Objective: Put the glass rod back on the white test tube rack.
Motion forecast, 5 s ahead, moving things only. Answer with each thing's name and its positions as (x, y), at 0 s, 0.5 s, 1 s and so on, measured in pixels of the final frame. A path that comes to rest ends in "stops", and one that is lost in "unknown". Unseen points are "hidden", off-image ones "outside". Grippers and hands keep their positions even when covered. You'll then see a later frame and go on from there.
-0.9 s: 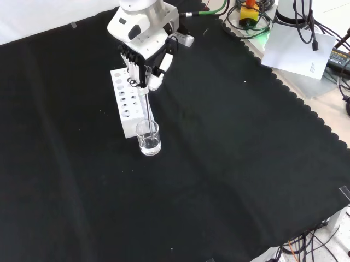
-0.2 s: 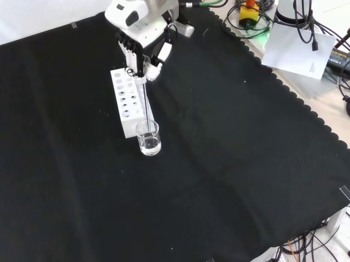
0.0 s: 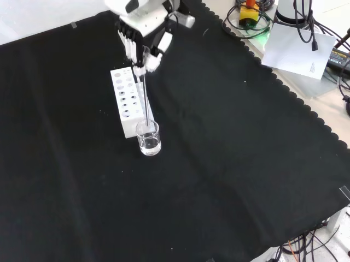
glass rod: (145, 96) (138, 74) (138, 69) (128, 59) (120, 56) (117, 57) (119, 63) (122, 69) (120, 73) (117, 73) (120, 75)
robot's hand: (142, 67) (135, 40) (135, 34) (131, 31) (112, 20) (110, 26) (114, 33) (115, 39) (114, 46) (108, 45) (114, 47)

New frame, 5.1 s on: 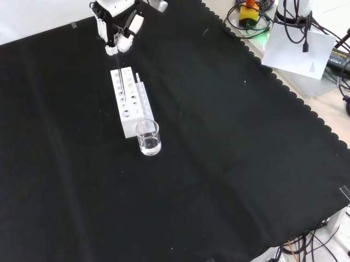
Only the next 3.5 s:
glass rod: (121, 75) (120, 81) (119, 86) (118, 90) (119, 92) stops
robot's hand: (113, 48) (110, 53) (111, 62) (106, 67) (109, 72) (110, 74) (104, 74) (104, 68)

